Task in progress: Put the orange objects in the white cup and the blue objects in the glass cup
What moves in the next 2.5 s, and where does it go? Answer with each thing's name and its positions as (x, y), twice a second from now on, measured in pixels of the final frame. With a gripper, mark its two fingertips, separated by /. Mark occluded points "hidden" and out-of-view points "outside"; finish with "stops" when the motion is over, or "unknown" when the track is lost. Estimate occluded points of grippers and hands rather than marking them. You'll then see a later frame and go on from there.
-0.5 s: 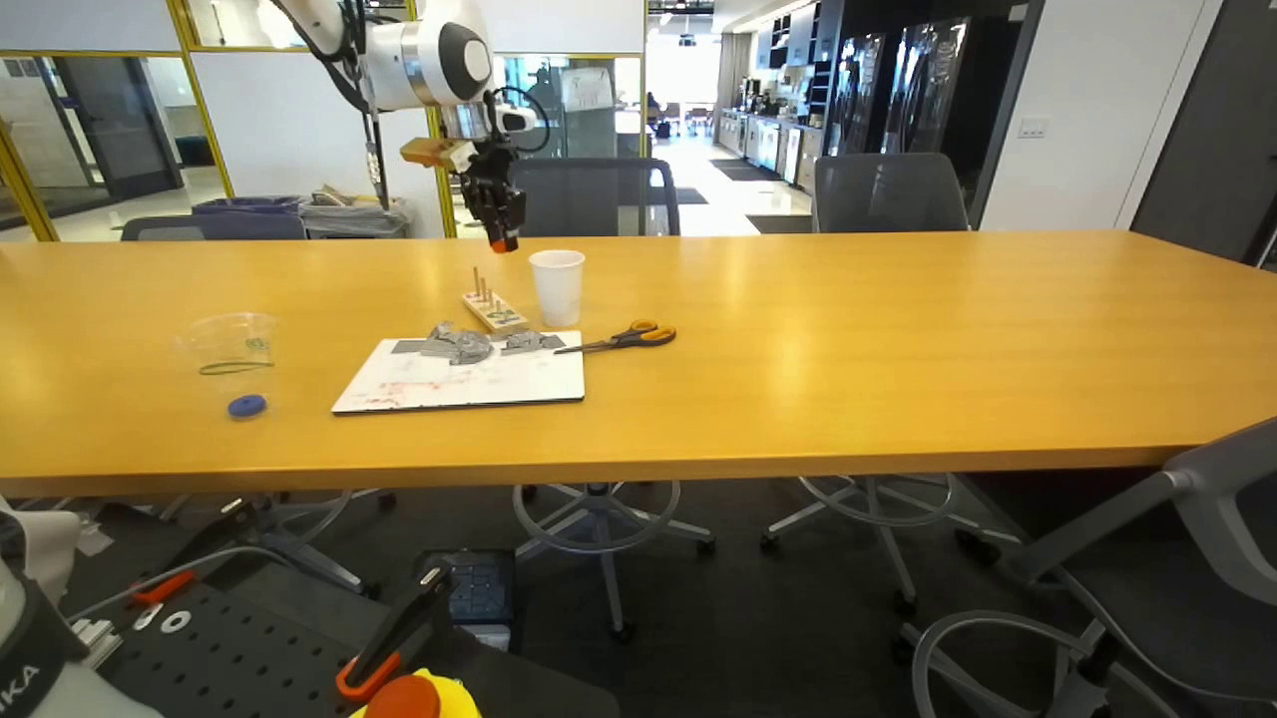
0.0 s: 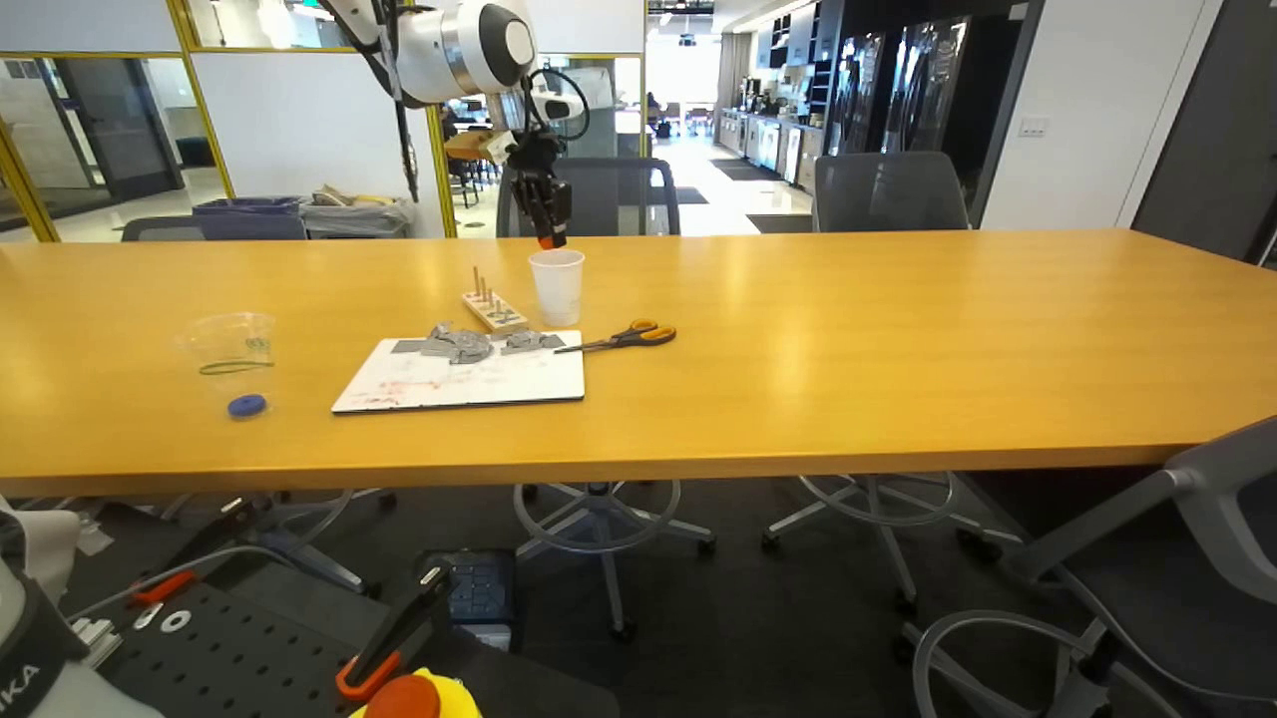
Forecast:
gripper: (561, 246)/(547, 243) (563, 258)/(549, 255) (572, 254)/(542, 250) (548, 226)/(506, 228) (500, 192)/(444, 196) (421, 171)/(357, 173)

